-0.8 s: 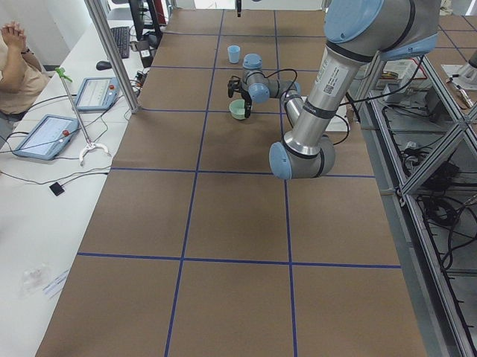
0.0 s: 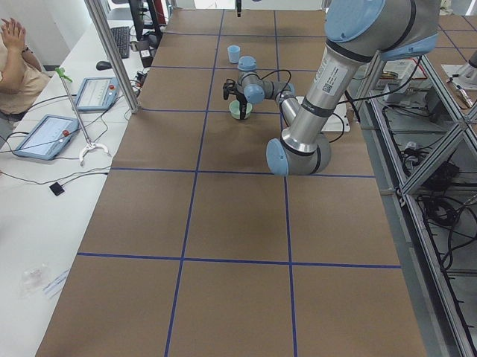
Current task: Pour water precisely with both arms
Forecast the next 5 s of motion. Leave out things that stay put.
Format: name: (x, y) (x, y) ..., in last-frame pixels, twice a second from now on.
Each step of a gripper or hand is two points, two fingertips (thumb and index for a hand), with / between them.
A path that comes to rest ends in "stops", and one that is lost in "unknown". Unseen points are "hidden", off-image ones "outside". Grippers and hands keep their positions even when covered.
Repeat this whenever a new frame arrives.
pale green bowl: (240, 109) (238, 109) (235, 109) (229, 109) (223, 133) (218, 161) (214, 184) (211, 203) stops
human hand on the left: (1, 28)/(10, 19) (1, 23)/(5, 13) (1, 21)/(3, 11) (3, 26)/(8, 14) (3, 28)/(6, 17) (1, 30)/(3, 19) (2, 32)/(3, 20) (4, 32)/(7, 19) (6, 32)/(9, 21) (7, 33)/(11, 23) (9, 33)/(14, 26)
human hand on the right: (9, 28)/(15, 21) (5, 24)/(10, 16) (5, 24)/(8, 14) (11, 29)/(16, 17) (11, 30)/(16, 18) (11, 30)/(15, 19) (11, 31)/(15, 19) (13, 31)/(16, 18) (13, 31)/(17, 20) (14, 32)/(17, 23) (14, 32)/(17, 26)
robot's left gripper: (241, 120)/(242, 112) (239, 118)/(239, 116) (234, 116)/(234, 115) (227, 116)/(227, 115) (220, 136)/(220, 136) (211, 167)/(211, 167) (205, 194)/(205, 194) (202, 207)/(202, 206) (186, 213)/(198, 197) (169, 225)/(183, 204) (163, 254)/(177, 229)

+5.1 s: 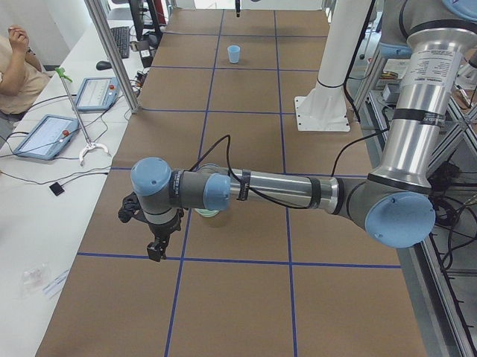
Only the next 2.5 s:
robot's left gripper: (163, 257)/(177, 231) (170, 262)/(183, 236) (177, 267)/(189, 241) (187, 273)/(199, 246) (198, 277)/(209, 249) (210, 277)/(220, 250)

